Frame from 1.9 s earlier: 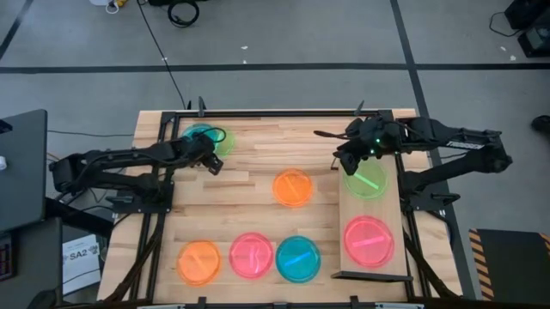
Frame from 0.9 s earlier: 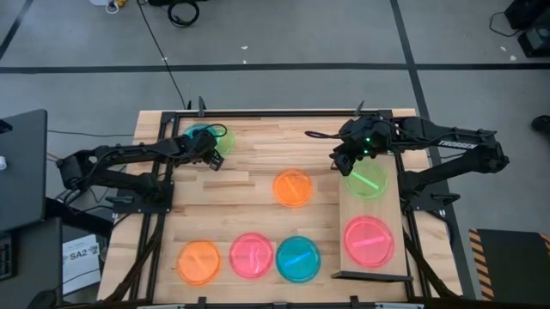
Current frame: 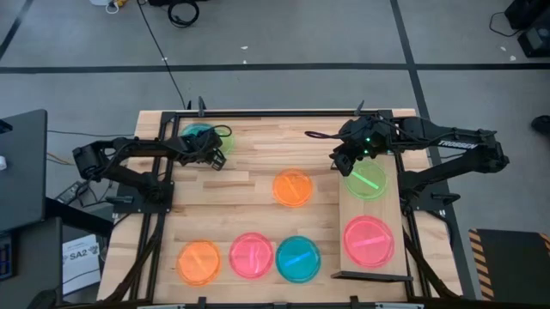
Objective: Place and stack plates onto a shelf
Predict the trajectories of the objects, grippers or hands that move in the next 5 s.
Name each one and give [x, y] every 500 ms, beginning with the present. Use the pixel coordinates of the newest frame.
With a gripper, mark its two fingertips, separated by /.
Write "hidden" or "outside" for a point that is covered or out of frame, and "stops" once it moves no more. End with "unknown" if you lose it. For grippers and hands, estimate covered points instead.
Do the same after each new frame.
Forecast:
teal plastic plate: [198, 138] [197, 140] [203, 143] [208, 146] [226, 151] [243, 151] [243, 146] stops
robot's left gripper: [209, 151]/[212, 153] [210, 152]/[211, 152] [212, 151]/[212, 151] [219, 153]/[219, 153] [235, 168]/[235, 168] [242, 171]/[242, 171] [241, 166]/[241, 167] stops
robot's right gripper: [330, 156]/[334, 151] [330, 156]/[334, 151] [330, 156]/[334, 151] [330, 156]/[334, 151] [325, 153]/[329, 148] [305, 146]/[309, 143] [278, 146]/[282, 145] [262, 146]/[266, 146] stops

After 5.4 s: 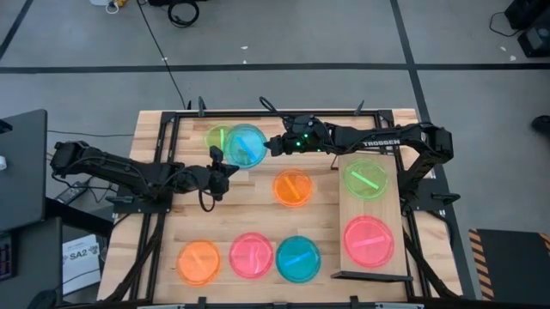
teal plastic plate: [245, 146] [244, 147] [247, 140] [250, 130] [260, 113] [305, 124] [345, 159] [362, 174] [364, 176] stops
robot's right gripper: [264, 144]/[265, 144] [265, 144]/[265, 144] [265, 142]/[265, 141] [270, 127]/[270, 127] [281, 113]/[281, 113] [326, 123]/[326, 123] [371, 161]/[371, 161] [385, 167]/[385, 167] [384, 173]/[385, 173] [385, 169]/[386, 169] [384, 169]/[386, 168]

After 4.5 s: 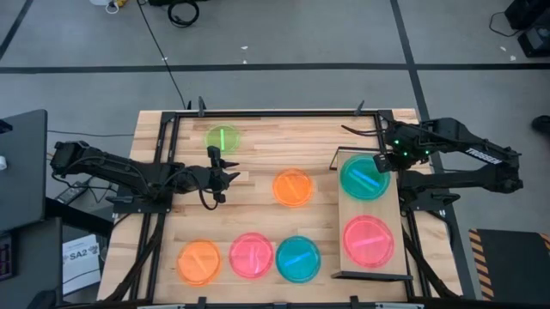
robot's left gripper: [239, 163]/[240, 172] [239, 163]/[240, 172] [239, 163]/[240, 172] [239, 163]/[240, 172] [237, 157]/[239, 165] [228, 149]/[231, 157] [224, 146]/[227, 153] [221, 151]/[224, 158] [224, 148]/[228, 155] stops

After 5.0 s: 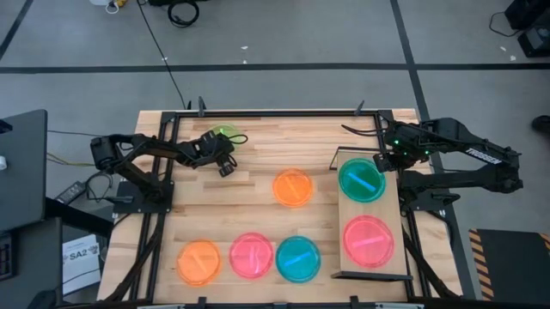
green plastic plate: [223, 139] [225, 141] [226, 142] [228, 144] [246, 149] [265, 153] [280, 156] [283, 157] [286, 158] stops
robot's left gripper: [226, 150]/[228, 153] [227, 151]/[227, 151] [227, 151]/[227, 151] [233, 158]/[233, 158] [252, 161]/[252, 161] [271, 171]/[271, 171] [274, 177]/[274, 177] [277, 177]/[277, 177] stops
robot's right gripper: [382, 168]/[389, 167] [382, 168]/[388, 167] [369, 164]/[375, 163] [341, 148]/[345, 147] [320, 147]/[325, 146] [312, 151]/[317, 151] [306, 147]/[310, 147] [306, 147]/[310, 147] [306, 149]/[309, 149] stops

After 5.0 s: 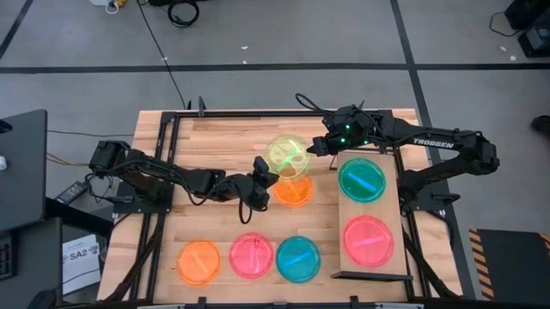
green plastic plate: [288, 158] [289, 154] [302, 157] [322, 183] [346, 220] [364, 237] [371, 239] [372, 239] [371, 240] stops
robot's left gripper: [279, 175]/[277, 179] [281, 177]/[279, 185] [280, 182]/[278, 191] [276, 184]/[274, 193] stops
robot's right gripper: [307, 151]/[307, 151] [309, 145]/[309, 145] [315, 137]/[315, 137] [348, 175]/[348, 175] [360, 205]/[360, 205] [377, 216]/[377, 216] [383, 220]/[383, 220] [384, 221]/[384, 220] [384, 222]/[386, 218] [383, 223]/[386, 217] [374, 216]/[377, 211]

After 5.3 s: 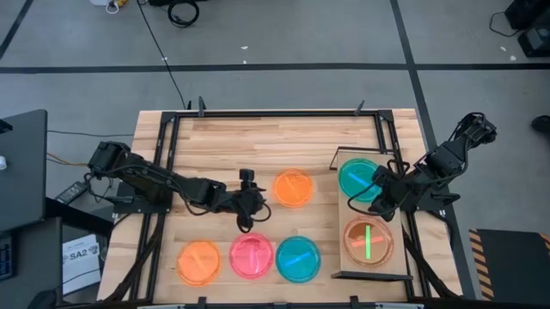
robot's left gripper: [266, 190]/[265, 199] [244, 215]/[244, 224] [207, 226]/[206, 235] [206, 232]/[204, 242] [209, 235]/[208, 244] [206, 237]/[204, 246] [206, 239]/[205, 243] [203, 241]/[203, 241] [201, 244]/[201, 244] [199, 244]/[199, 244] [202, 239]/[202, 239]
robot's right gripper: [369, 210]/[373, 205] [360, 212]/[364, 206] [346, 228]/[348, 220] [335, 226]/[336, 218] stops

